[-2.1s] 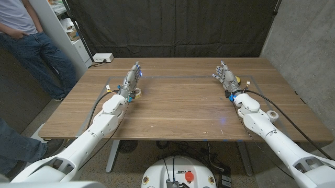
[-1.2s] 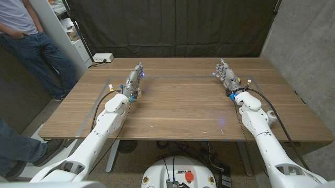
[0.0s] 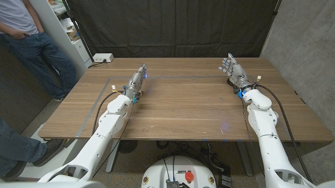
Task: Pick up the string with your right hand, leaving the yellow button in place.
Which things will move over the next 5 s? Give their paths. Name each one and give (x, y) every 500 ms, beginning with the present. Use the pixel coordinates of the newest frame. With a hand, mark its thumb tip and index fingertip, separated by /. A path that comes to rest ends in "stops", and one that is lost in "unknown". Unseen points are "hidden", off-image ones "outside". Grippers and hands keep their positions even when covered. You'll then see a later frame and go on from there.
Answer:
right robot hand: (232, 58)/(229, 54) (236, 58)/(232, 53) (239, 58)/(235, 52) (243, 58)/(240, 53) (248, 60)/(245, 55) (252, 61)/(249, 56) (257, 62)/(253, 57) (260, 64)/(257, 58) (263, 66)/(260, 60) (267, 68)/(264, 61) (271, 70)/(269, 63)

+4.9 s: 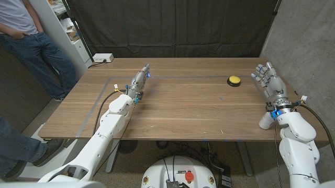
right robot hand: (271, 69)/(268, 63) (274, 71)/(272, 64) (279, 74)/(276, 66) (282, 76)/(280, 69) (286, 79)/(283, 72) (290, 82)/(287, 75) (292, 86)/(289, 78) (293, 90)/(288, 82) (294, 95)/(288, 86) (292, 97)/(288, 88) (288, 98)/(287, 89)

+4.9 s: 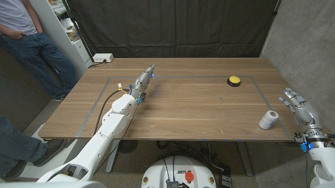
right robot hand: (289, 99)/(287, 89) (284, 97)/(288, 90) (281, 99)/(287, 92) (278, 102)/(287, 94) (275, 103)/(286, 95) (274, 105)/(286, 96) (272, 108)/(286, 98) (270, 110)/(285, 100) (267, 112)/(284, 102) (265, 114)/(283, 103) (263, 115)/(282, 104)

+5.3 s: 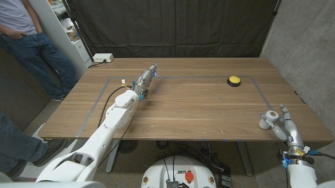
right robot hand: (261, 115)/(281, 105) (261, 116)/(280, 106) (260, 115)/(278, 105) (260, 113)/(277, 104) (258, 113)/(273, 104) (258, 112)/(270, 104) (259, 112)/(269, 105) (258, 111)/(266, 107) (258, 111)/(263, 109) (258, 110)/(264, 109) (259, 109)/(265, 107)

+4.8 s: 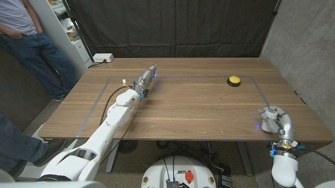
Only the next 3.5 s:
white spool of string: (270, 120) (272, 119) (274, 116) (274, 111) (275, 107) (278, 104) (281, 98) (285, 93)
right robot hand: (258, 110)/(264, 108) (260, 108)/(266, 107) (261, 105)/(267, 104) (261, 100)/(267, 99) (262, 96)/(269, 95) (264, 92)/(271, 91) (266, 86)/(274, 85) (269, 81)/(278, 80)

